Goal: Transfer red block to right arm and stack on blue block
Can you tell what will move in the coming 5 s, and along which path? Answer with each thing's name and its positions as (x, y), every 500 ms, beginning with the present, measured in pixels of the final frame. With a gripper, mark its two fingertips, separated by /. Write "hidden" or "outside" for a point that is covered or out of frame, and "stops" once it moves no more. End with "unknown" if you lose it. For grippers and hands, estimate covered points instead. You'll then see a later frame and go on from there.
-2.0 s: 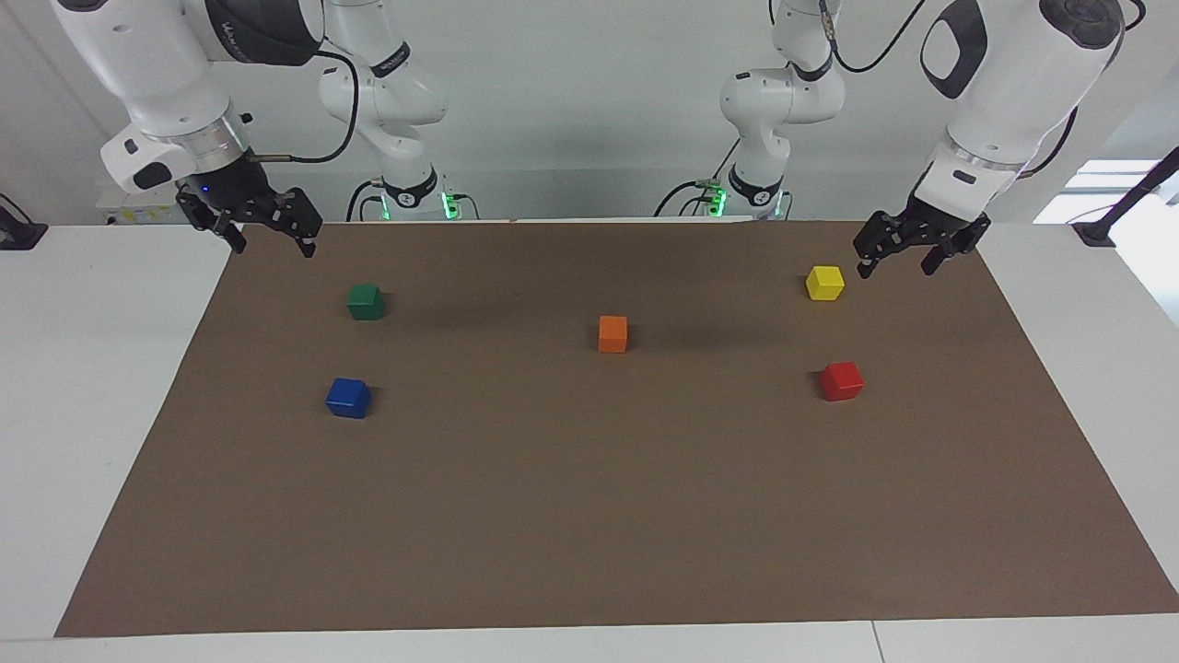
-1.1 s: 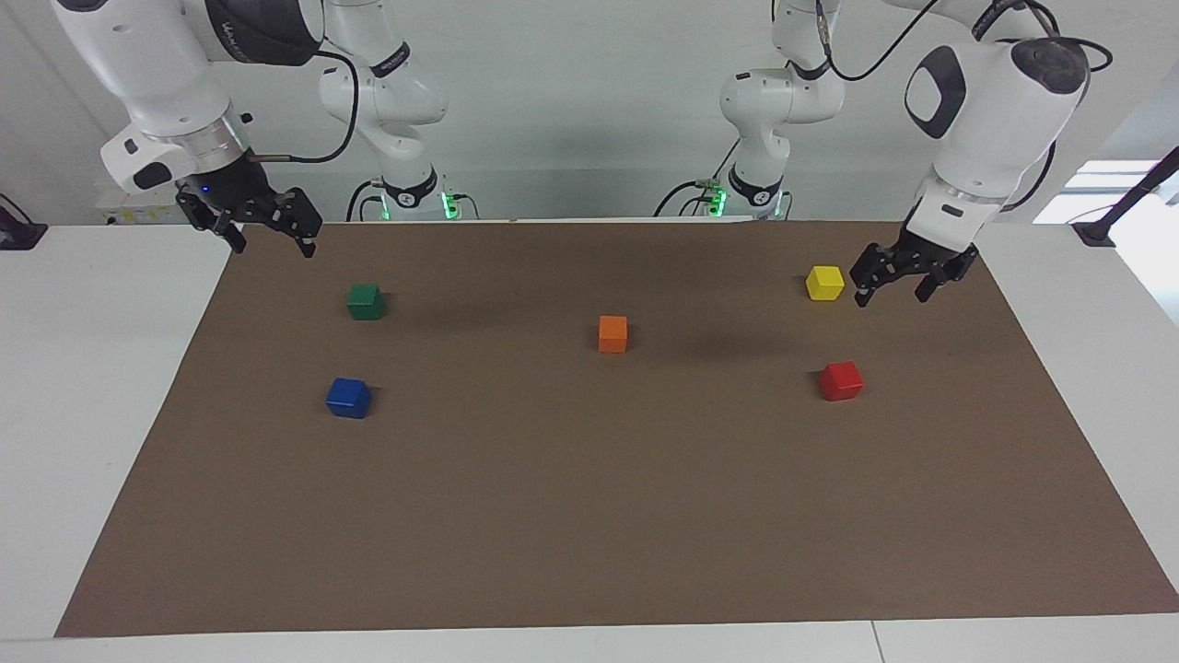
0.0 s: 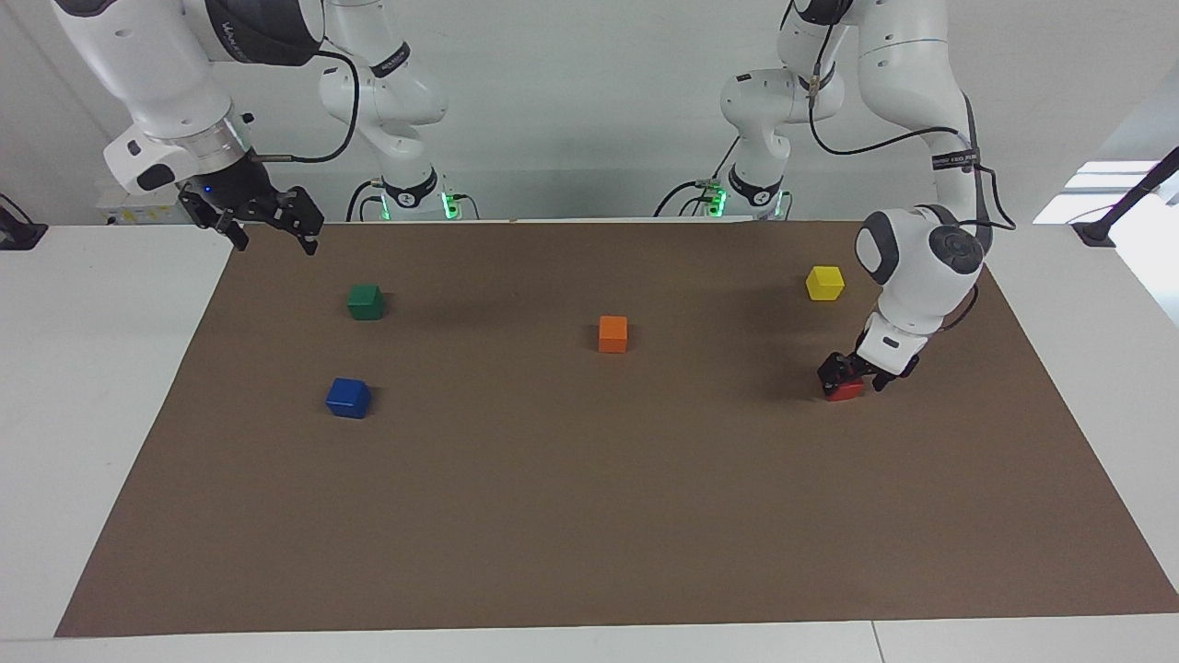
red block: (842, 381) (844, 381) (805, 344) (727, 271) (636, 270) (550, 247) (530, 245) (521, 254) stops
robot's left gripper: (828, 394)/(874, 389) (822, 393)/(853, 389) (785, 366)/(805, 352) (711, 289)/(717, 268) (627, 297)/(622, 270) (535, 272)/(530, 247) (525, 273)/(517, 250) (515, 284)/(507, 261) stops
robot's right gripper: (246, 244)/(310, 249) (248, 242)/(312, 245) (290, 238)/(339, 221) (353, 276)/(372, 243) (443, 286)/(432, 246) (498, 289)/(475, 247) (507, 291)/(485, 252) (517, 294)/(498, 257) (517, 295)/(498, 259) (521, 281)/(494, 246) (534, 281)/(505, 244)

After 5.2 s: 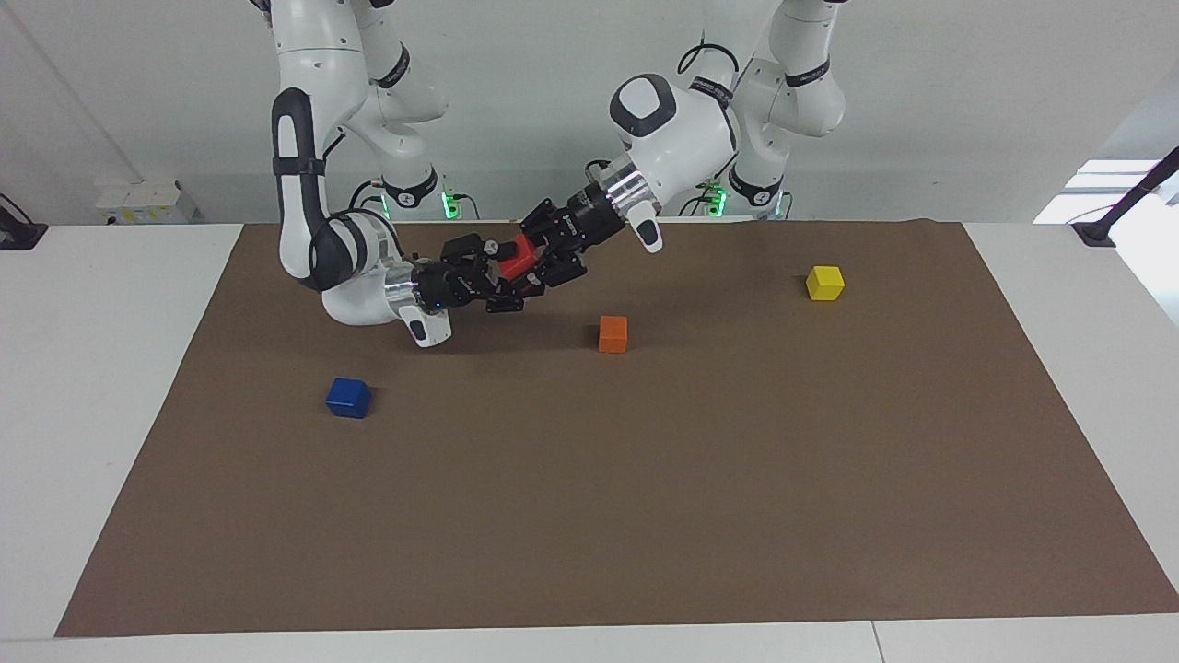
red block: (519, 258) (518, 254) (518, 256) (517, 257) (516, 258) (519, 262) (523, 267) (525, 269) (535, 278) (533, 281) (507, 274)
robot's left gripper: (511, 285)/(502, 261) (509, 284)/(500, 260) (508, 284)/(500, 260) (509, 285)/(500, 261) (509, 286)/(500, 262) (512, 289)/(503, 265) (517, 294)/(507, 270) (516, 292)/(504, 265) (518, 290)/(500, 251) (572, 283)/(548, 248) (669, 325)/(636, 295)
robot's right gripper: (543, 287)/(517, 250) (553, 296)/(527, 259) (551, 298)/(526, 261) (548, 298)/(524, 262) (535, 300)/(512, 264) (535, 299)/(514, 265) (533, 294)/(519, 271) (535, 295)/(521, 272) (540, 298)/(529, 276) (537, 301)/(529, 278) (509, 295)/(512, 272)

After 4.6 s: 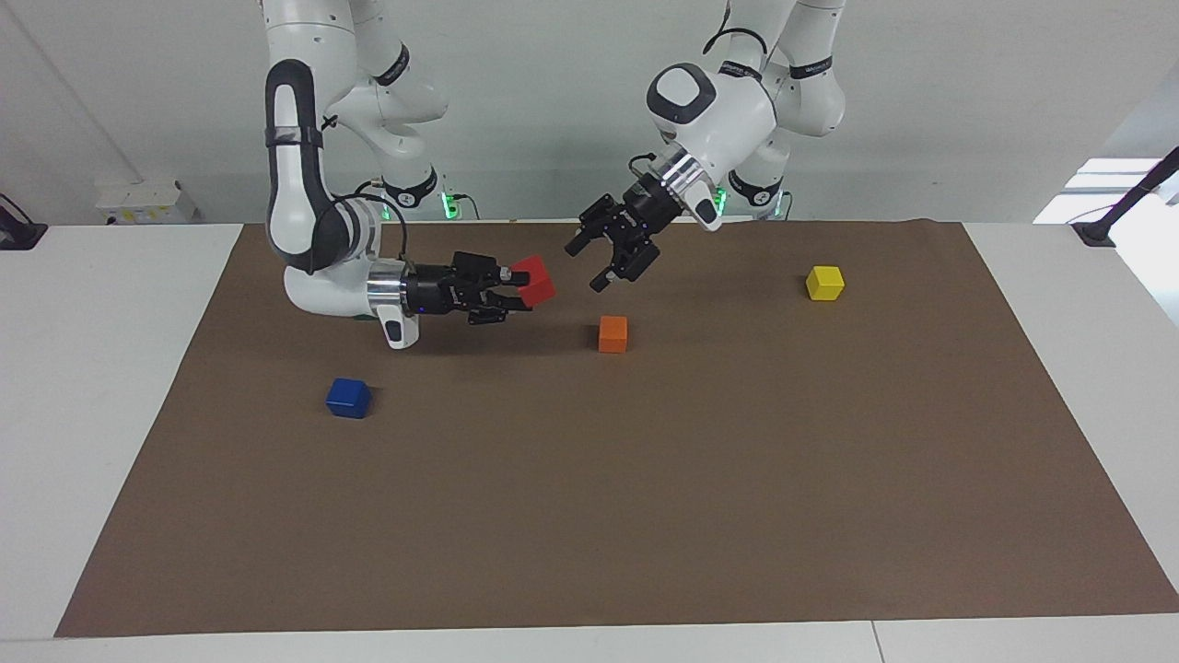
red block: (532, 282) (491, 274) (377, 293) (323, 308) (296, 339) (299, 363) (341, 366) (325, 361) (326, 369) (317, 374) (322, 379)
robot's left gripper: (595, 289)/(569, 255) (693, 336)/(659, 308) (766, 390)/(750, 362) (841, 387)/(857, 356) (844, 325)/(889, 305) (855, 286)/(911, 281) (845, 275)/(901, 271) (842, 274)/(898, 270) (840, 268)/(897, 264) (857, 265)/(916, 260) (860, 266)/(921, 261)
robot's right gripper: (532, 303)/(529, 280) (491, 295)/(498, 273) (360, 307)/(388, 295) (300, 317)/(336, 310) (270, 348)/(309, 342) (271, 369)/(310, 370) (316, 372)/(351, 373) (304, 366)/(338, 368) (301, 373)/(335, 376) (293, 377)/(326, 384) (298, 381)/(331, 389)

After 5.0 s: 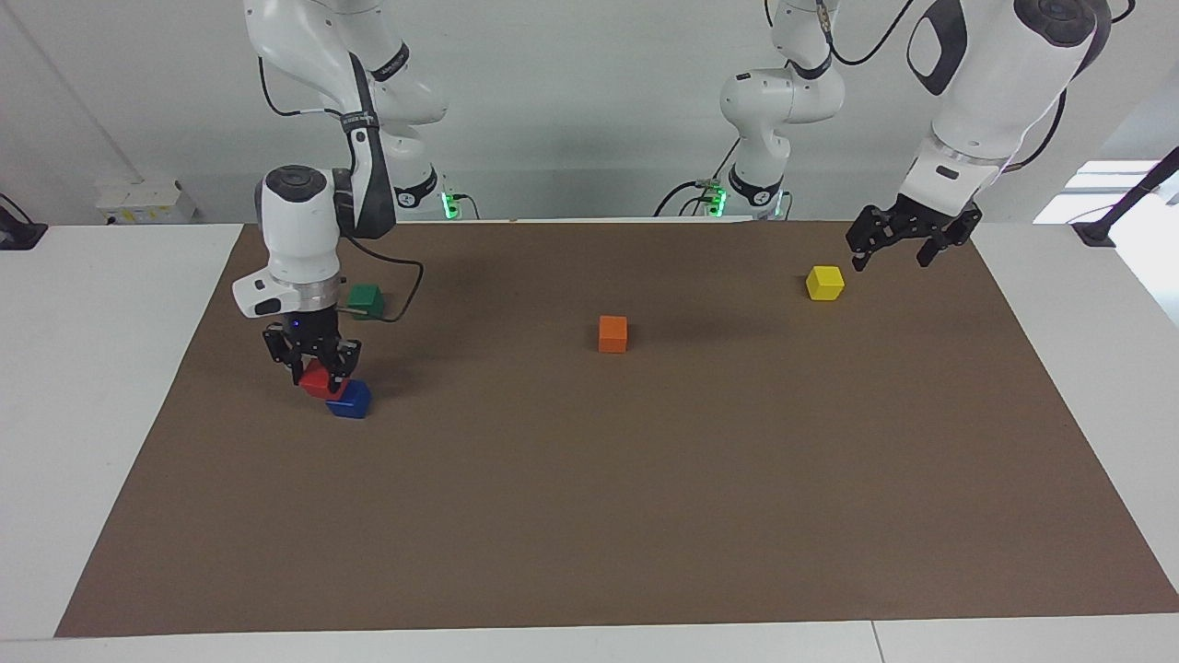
robot's right gripper: (300, 382)/(333, 389) (313, 385)/(346, 393) (310, 385)/(343, 393) (310, 385)/(342, 393) (301, 378)/(352, 391) (296, 376)/(348, 390) (287, 359)/(342, 371) (283, 309)/(342, 314) (263, 265)/(327, 269) stops

